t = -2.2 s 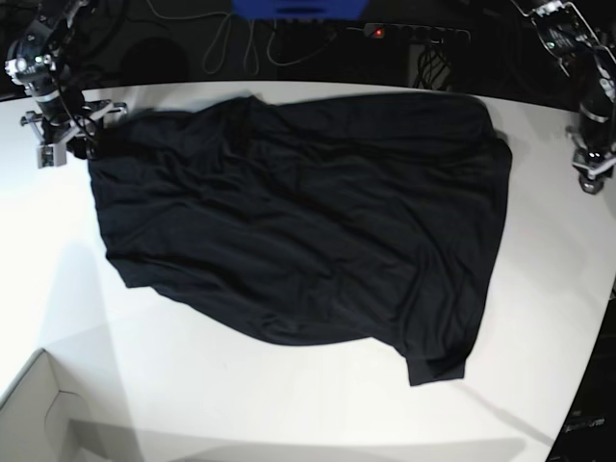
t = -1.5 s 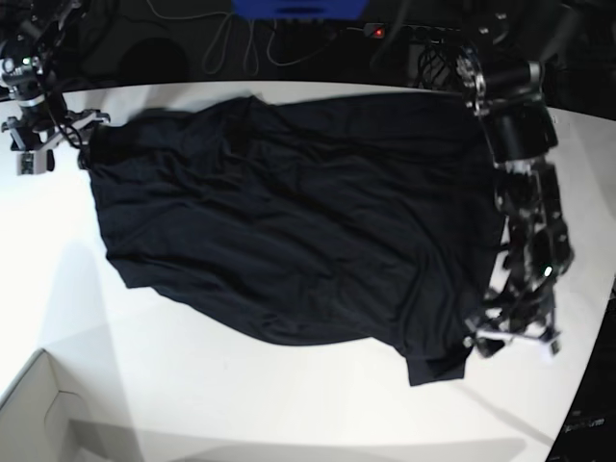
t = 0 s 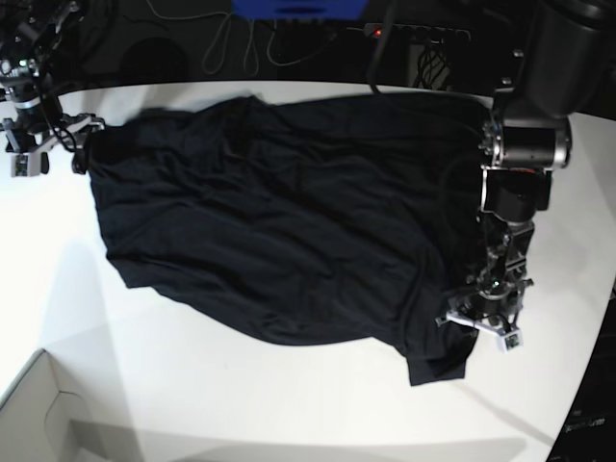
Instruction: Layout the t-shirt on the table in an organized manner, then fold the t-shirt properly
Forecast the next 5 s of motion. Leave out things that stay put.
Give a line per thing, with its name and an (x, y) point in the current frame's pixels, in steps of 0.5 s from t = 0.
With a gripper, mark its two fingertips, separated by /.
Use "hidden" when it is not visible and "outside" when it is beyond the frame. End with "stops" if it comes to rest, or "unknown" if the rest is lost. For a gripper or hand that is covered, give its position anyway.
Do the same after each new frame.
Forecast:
black long-sleeved t-shirt: (313, 219) (313, 219) (314, 219) (314, 219) (314, 219) (313, 219) (312, 217) (309, 211) stops
robot's left gripper: (486, 325)/(465, 334) (477, 329)/(477, 330) (500, 339)/(499, 340) (499, 327)/(496, 329) (504, 305)/(482, 320) (472, 314)/(447, 324) (466, 328)/(464, 329) (479, 303)/(477, 303) (483, 249)/(481, 250) (542, 240)/(524, 252) (544, 248)/(529, 262)
robot's right gripper: (77, 170)/(45, 168) (77, 170)/(45, 168) (77, 170)/(44, 168) (79, 170)/(46, 168) (78, 171)/(46, 169) (78, 176)/(45, 175) (78, 176)/(45, 175) (77, 177)/(45, 176) (77, 182)/(44, 180) (84, 185)/(51, 184) (84, 184)/(51, 183)

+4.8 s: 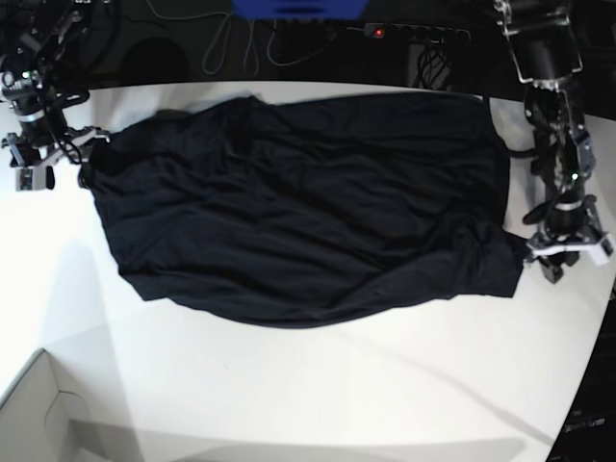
black long-sleeved t-shirt: (308, 206) (308, 206) (309, 206) (310, 210) (312, 218) (313, 223) (313, 223) (314, 224) (313, 225) (308, 227) (296, 232)
robot's left gripper: (566, 268)/(551, 282) (543, 247)/(529, 260) (522, 258)/(521, 259) (543, 391)/(542, 392) (521, 451)/(520, 452) outside (500, 398)/(491, 404) (532, 329)/(506, 344) (501, 246)/(476, 260) (491, 232)/(466, 242) (494, 230)/(476, 237)
robot's right gripper: (84, 185)/(51, 184) (84, 184)/(51, 183) (83, 189)/(50, 188) (83, 190)/(50, 189) (78, 188)/(45, 187) (69, 187)/(36, 185) (62, 188)/(29, 188) (120, 270)/(88, 278) (170, 300)/(142, 307) (160, 295)/(159, 295) (102, 327)/(100, 327)

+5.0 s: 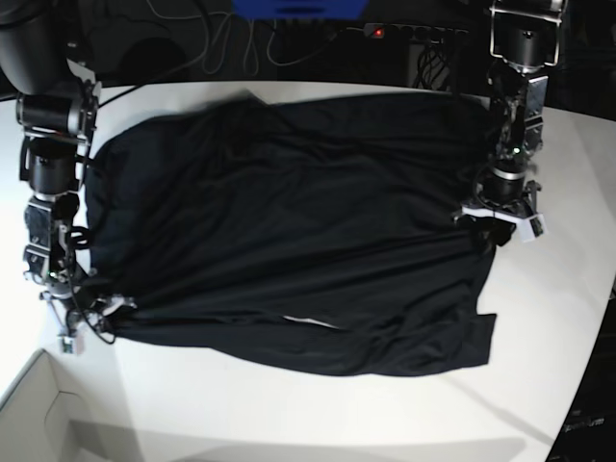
black long-sleeved t-shirt: (296, 232) (287, 232) (284, 233) (284, 233) (284, 233) (286, 235) (298, 239) (303, 240) stops
robot's left gripper: (494, 230)/(476, 237) (490, 232)/(471, 240) (486, 294)/(464, 300) (446, 308)/(425, 315) (431, 302)/(424, 305) (439, 375)/(438, 376) (473, 405)/(471, 405) (483, 419)/(474, 424) (509, 387)/(489, 403) (512, 245)/(492, 257) (536, 160)/(514, 170)
robot's right gripper: (102, 327)/(100, 327) (95, 325)/(93, 325) (98, 318)/(71, 314) (95, 289)/(66, 289) (99, 273)/(69, 275) (94, 256)/(64, 257) (80, 236)/(49, 237) (86, 219)/(54, 220) (94, 207)/(60, 209) (115, 173)/(83, 174) (138, 166)/(105, 166)

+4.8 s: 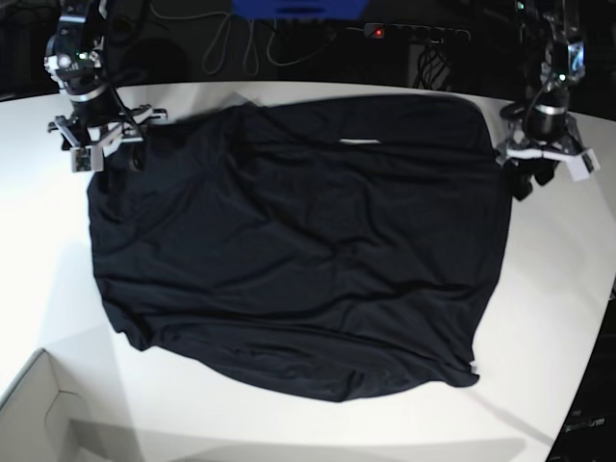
robot's left gripper: (537, 189)/(516, 201) (510, 141)/(488, 150) (480, 137)/(476, 138) (470, 124)/(469, 124) (511, 121)/(510, 122) stops
robot's right gripper: (133, 169)/(101, 170) (137, 166)/(105, 166) (138, 160)/(106, 160) (138, 159)/(106, 160) (138, 159)/(106, 160) (156, 149)/(123, 151) (186, 131)/(154, 133) (185, 130)/(159, 132) (175, 131)/(174, 131) (149, 137)/(148, 137) (178, 125)/(158, 126)

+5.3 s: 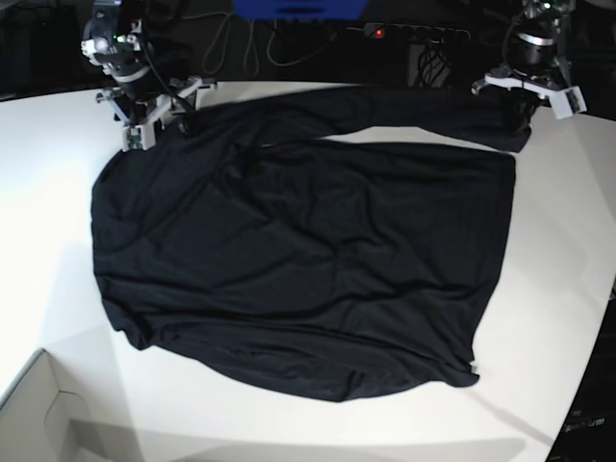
black long-sleeved t-shirt: (304, 238) (304, 238) (303, 238) (301, 236) (302, 243) (303, 252) stops
robot's left gripper: (512, 130)/(510, 130) (511, 130)/(510, 131) (512, 130)/(511, 130) (511, 121)/(510, 121) (512, 121)/(511, 122) (516, 152)/(514, 152) (504, 184)/(502, 184) (499, 198)/(498, 198) (495, 180)/(491, 182) (520, 164)/(496, 179) (516, 184)/(490, 199)
robot's right gripper: (187, 127)/(158, 128) (174, 127)/(173, 127) (156, 129)/(154, 129) (152, 104)/(151, 104) (151, 112)/(150, 112) (148, 162)/(146, 162) (151, 197)/(149, 197) (152, 206)/(151, 206) (152, 202)/(150, 202) (152, 201)/(150, 201) (153, 197)/(152, 197)

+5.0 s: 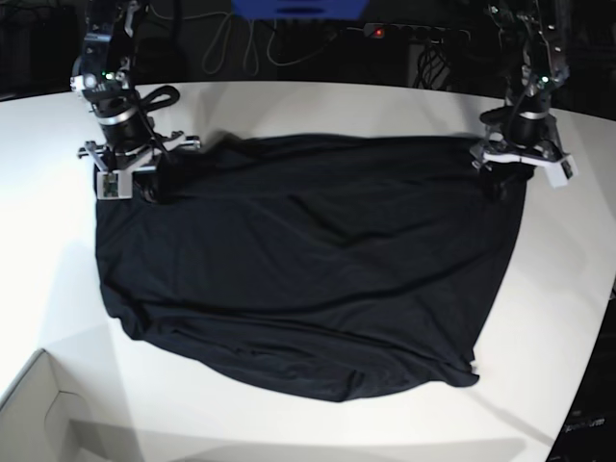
black long-sleeved t-shirt: (304, 257) (304, 257) (304, 256) (304, 256) (304, 256) (307, 254) (313, 252) (311, 249) (307, 239) (304, 226) (305, 221)
robot's left gripper: (516, 184)/(490, 199) (543, 166)/(519, 184) (542, 150)/(507, 177) (523, 167)/(485, 192) (493, 174)/(490, 176) (525, 186)/(523, 188) (529, 189)/(526, 190) (528, 182)/(526, 184) (524, 161)/(522, 163) (516, 138)/(513, 140) (526, 121)/(523, 123)
robot's right gripper: (153, 197)/(152, 197) (163, 175)/(148, 176) (169, 168)/(141, 169) (169, 167)/(141, 168) (169, 169)/(135, 169) (113, 163)/(80, 159) (159, 152)/(126, 152) (133, 143)/(131, 143) (107, 142)/(105, 142) (89, 135)/(86, 135) (99, 122)/(97, 122)

